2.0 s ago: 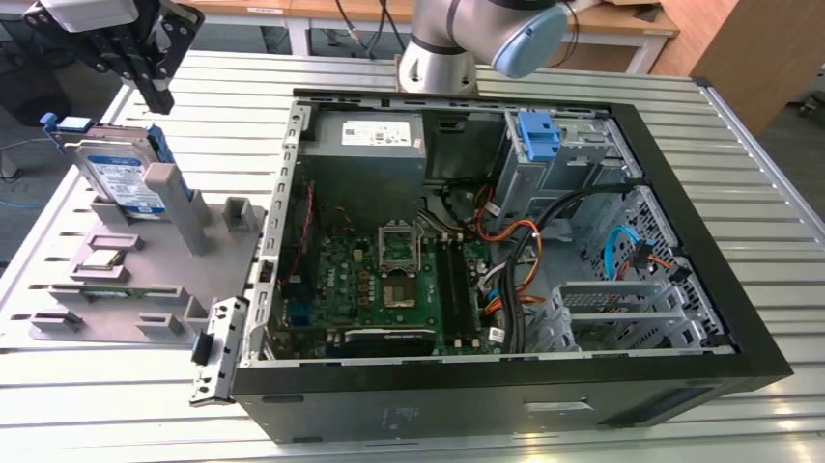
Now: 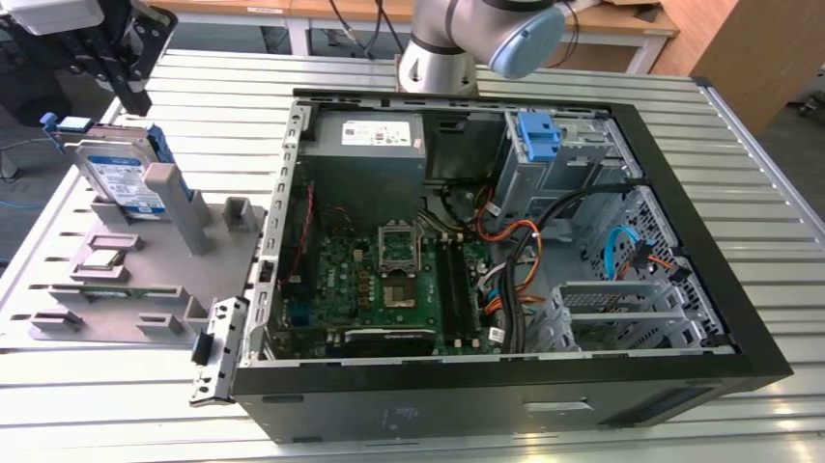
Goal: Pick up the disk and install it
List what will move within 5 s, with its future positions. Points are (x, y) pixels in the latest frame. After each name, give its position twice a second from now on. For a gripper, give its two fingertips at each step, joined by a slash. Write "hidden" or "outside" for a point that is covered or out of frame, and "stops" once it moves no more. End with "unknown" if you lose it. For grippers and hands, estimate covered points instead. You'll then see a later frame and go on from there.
gripper: (144, 120)/(143, 120) (143, 120)/(143, 120) (134, 121)/(133, 121) (129, 121)/(129, 121) (128, 121)/(127, 121) (122, 121)/(121, 121) (119, 122)/(118, 122) (118, 122)/(118, 122) (117, 122)/(117, 122) (115, 122)/(114, 122) (109, 124)/(108, 124)

